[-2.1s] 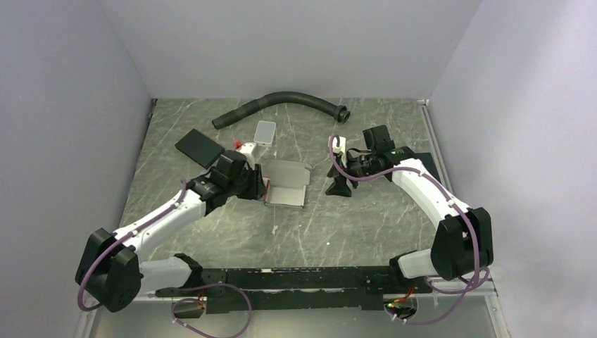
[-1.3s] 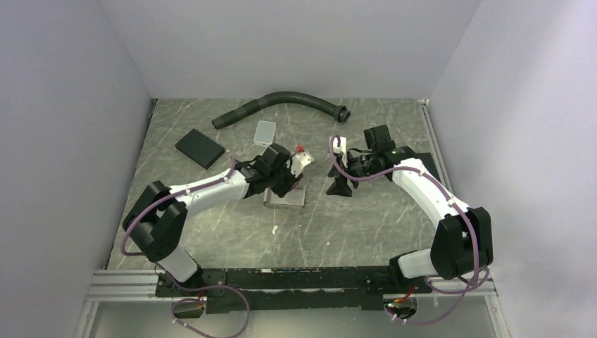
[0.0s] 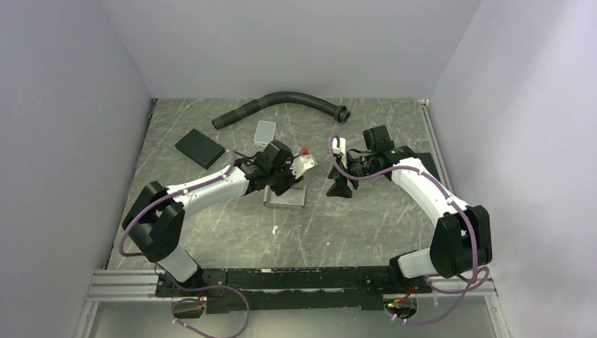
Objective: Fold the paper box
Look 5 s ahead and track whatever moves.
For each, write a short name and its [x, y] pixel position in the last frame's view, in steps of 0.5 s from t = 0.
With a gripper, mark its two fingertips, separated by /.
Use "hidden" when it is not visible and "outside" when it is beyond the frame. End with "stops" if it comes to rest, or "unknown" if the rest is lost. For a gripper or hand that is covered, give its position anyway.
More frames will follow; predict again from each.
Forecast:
grey paper box: [286, 184] [286, 184] [286, 184] [286, 184] [286, 184] [286, 184] [288, 182] [289, 181] [291, 181] [295, 179] [297, 178]
robot's left gripper: [284, 179]/[289, 187] [282, 182]/[290, 195] [245, 167]/[269, 177] [245, 170]/[260, 171] [254, 174]/[266, 176] [263, 173]/[265, 173] [260, 171]/[268, 173] [262, 171]/[271, 174] [272, 168]/[272, 168] [279, 172]/[279, 172] [280, 173]/[280, 173]
robot's right gripper: [327, 194]/[328, 178] [327, 194]/[328, 178] [324, 187]/[329, 172] [314, 182]/[320, 174] [306, 176]/[311, 171] [306, 175]/[306, 174] [309, 172]/[309, 171] [310, 172]/[310, 172] [310, 171]/[310, 171] stops

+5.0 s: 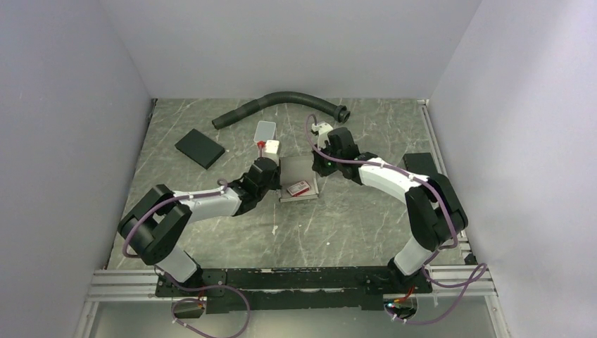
grey paper box: [298, 178] [295, 180] [295, 182] [294, 185] [292, 188] [296, 190] stops
robot's right gripper: [312, 168]/[313, 168] [310, 170]/[310, 170] [310, 171]/[310, 171] [306, 175]/[308, 174] [304, 183]/[309, 179] [309, 190]/[314, 181] [320, 188]/[323, 175] [333, 189]/[335, 168] [323, 186]/[324, 174] [318, 189]/[318, 180] [316, 190]/[316, 184]

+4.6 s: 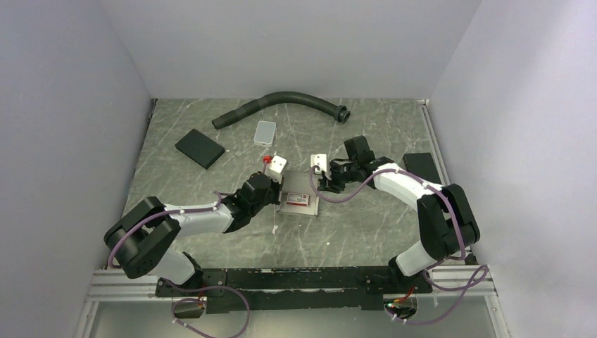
grey paper box: [299, 193] [298, 195] [297, 197] [297, 199] [297, 202] [297, 203] stops
robot's left gripper: [282, 184]/[282, 184] [282, 183]/[282, 183] [281, 185]/[281, 185] [281, 187]/[281, 187] [281, 191]/[281, 191] [279, 195]/[282, 196] [278, 202]/[283, 205] [277, 210]/[284, 213] [265, 195]/[279, 201] [270, 187]/[280, 190] [280, 194]/[282, 195]
robot's right gripper: [317, 189]/[317, 181] [315, 191]/[315, 185] [314, 192]/[313, 188] [314, 194]/[313, 190] [314, 196]/[313, 192] stops

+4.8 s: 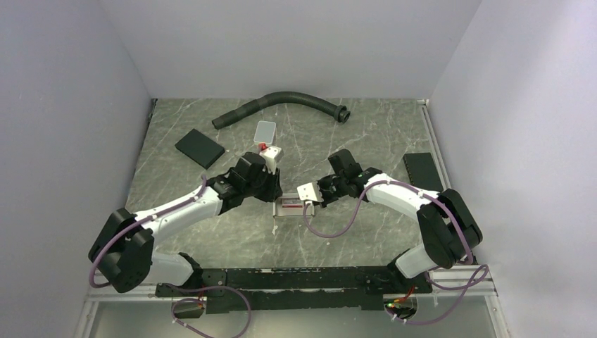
robot's left gripper: [278, 191]/[281, 193] [283, 201]/[285, 201] [282, 209]/[284, 210] [283, 209]/[285, 209] [276, 207]/[283, 208] [258, 209]/[273, 206] [262, 209]/[276, 205] [263, 208]/[276, 204] [265, 208]/[278, 203] [270, 208]/[282, 203] [282, 208]/[285, 205]
robot's right gripper: [312, 198]/[311, 195] [313, 204]/[311, 198] [329, 217]/[320, 199] [308, 202]/[308, 201] [308, 206]/[308, 205] [306, 207]/[307, 205] [314, 192]/[318, 184] [311, 201]/[316, 197] stops

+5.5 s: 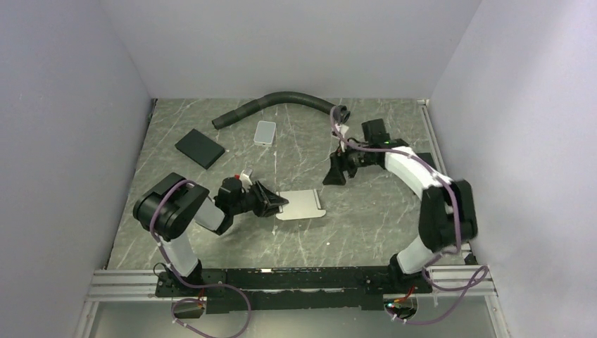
grey paper box: [300, 204] [303, 197] [303, 193] [304, 190] [303, 191] [303, 197] [303, 204] [304, 210] stops
robot's left gripper: [285, 205]/[287, 201] [291, 198]/[292, 194] [293, 196]/[293, 190] [294, 194]/[294, 188] [292, 197]/[292, 182] [277, 197]/[280, 184] [255, 183]/[265, 185] [267, 190]/[271, 190] [278, 199]/[280, 199] [278, 199]/[279, 199] [275, 196]/[276, 197]
robot's right gripper: [322, 183]/[329, 172] [311, 218]/[303, 189] [308, 207]/[302, 185] [305, 197]/[302, 189] [305, 197]/[302, 190] [306, 202]/[304, 194] [302, 207]/[300, 200] [303, 214]/[302, 207] stops

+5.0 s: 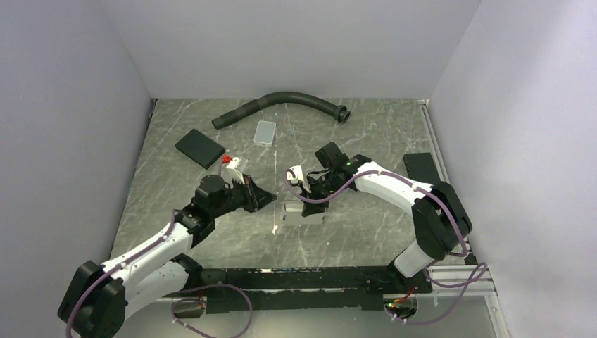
robot's left gripper: [275, 196]/[275, 196] [278, 196]/[278, 196] [282, 199]/[282, 199] [283, 201]/[283, 201] [286, 201]/[286, 201] [289, 199]/[289, 200] [292, 198]/[292, 198] [288, 200]/[289, 200] [291, 202]/[292, 202] [288, 205]/[288, 205] [285, 208]/[285, 208]

